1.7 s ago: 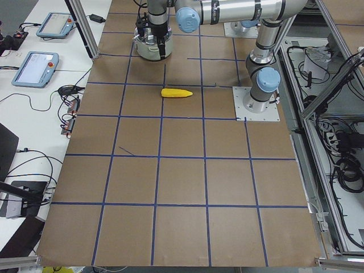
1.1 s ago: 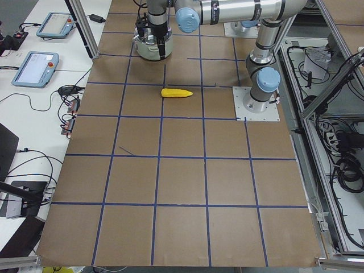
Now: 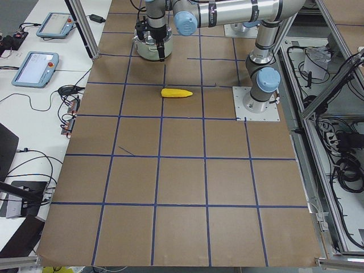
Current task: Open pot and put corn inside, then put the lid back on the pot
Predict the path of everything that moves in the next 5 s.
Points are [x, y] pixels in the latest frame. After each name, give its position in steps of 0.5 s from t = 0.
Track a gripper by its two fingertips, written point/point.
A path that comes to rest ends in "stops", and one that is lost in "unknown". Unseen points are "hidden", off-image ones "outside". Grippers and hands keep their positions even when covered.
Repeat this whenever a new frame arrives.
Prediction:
glass pot lid: [152, 31] [152, 31] [152, 31] [152, 31] [152, 31] [152, 31] [152, 31] [151, 27] [150, 16] [154, 6] [159, 0]
robot's left gripper: [163, 62]/[161, 50] [163, 62]/[161, 49] [162, 61]/[160, 49] [162, 61]/[160, 49] [163, 62]/[161, 49] [163, 62]/[161, 50] [163, 62]/[161, 50] [163, 62]/[161, 49] [163, 62]/[161, 50] [165, 72]/[163, 60] [166, 86]/[164, 75]
robot's right gripper: outside [162, 13]/[161, 5] [155, 23]/[153, 15] [153, 29]/[151, 20] [153, 31]/[152, 22] [154, 32]/[152, 24] [153, 31]/[152, 27] [150, 27]/[149, 22] [150, 15]/[148, 10] [153, 4]/outside outside

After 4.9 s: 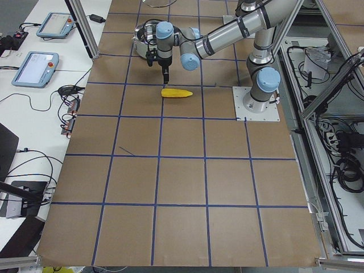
yellow corn cob: [176, 93] [177, 93] [177, 93] [177, 93] [177, 93] [177, 93] [177, 92] [175, 90] [172, 68] [168, 45] [163, 35]
robot's left gripper: [166, 85]/[164, 73] [167, 92]/[167, 81] [166, 92]/[167, 81] [166, 91]/[168, 80] [168, 97]/[171, 86] [169, 99]/[171, 87] [170, 98]/[171, 90] [168, 94]/[169, 90] [165, 79]/[165, 76] [162, 52]/[161, 48] [156, 40]/[155, 36]

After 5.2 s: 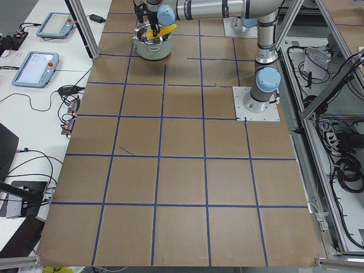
yellow corn cob: [161, 31] [159, 32] [157, 33] [156, 35] [155, 37] [153, 39] stops
glass pot lid: hidden hidden hidden hidden hidden [154, 11] [153, 14] [153, 20] [152, 25] [151, 29] [151, 30]
robot's left gripper: [154, 36]/[153, 32] [152, 33]/[150, 29] [151, 33]/[150, 29] [152, 36]/[147, 23] [149, 39]/[147, 26] [152, 47]/[152, 34] [164, 62]/[165, 51] [166, 72]/[167, 60] [168, 66]/[168, 54] [169, 63]/[166, 50] [168, 61]/[164, 48]
robot's right gripper: outside outside outside outside outside [156, 4]/outside [153, 14]/[152, 10] [153, 19]/[152, 15] [152, 24]/[151, 20] [151, 28]/[150, 24] [150, 29]/[149, 25]

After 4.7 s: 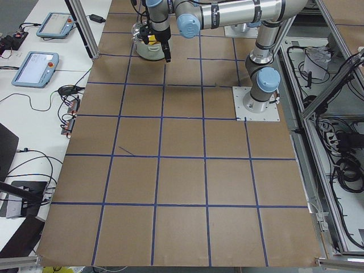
robot's left gripper: [169, 63]/[166, 50] [167, 60]/[164, 47] [163, 56]/[160, 43] stops

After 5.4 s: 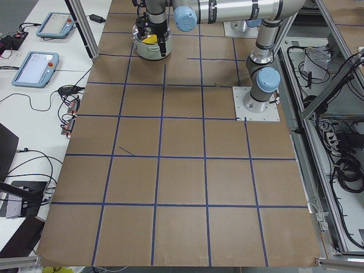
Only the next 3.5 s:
robot's right gripper: [151, 29]/[150, 23] [149, 21]/[148, 14] [146, 10]/[145, 4] outside outside outside outside outside

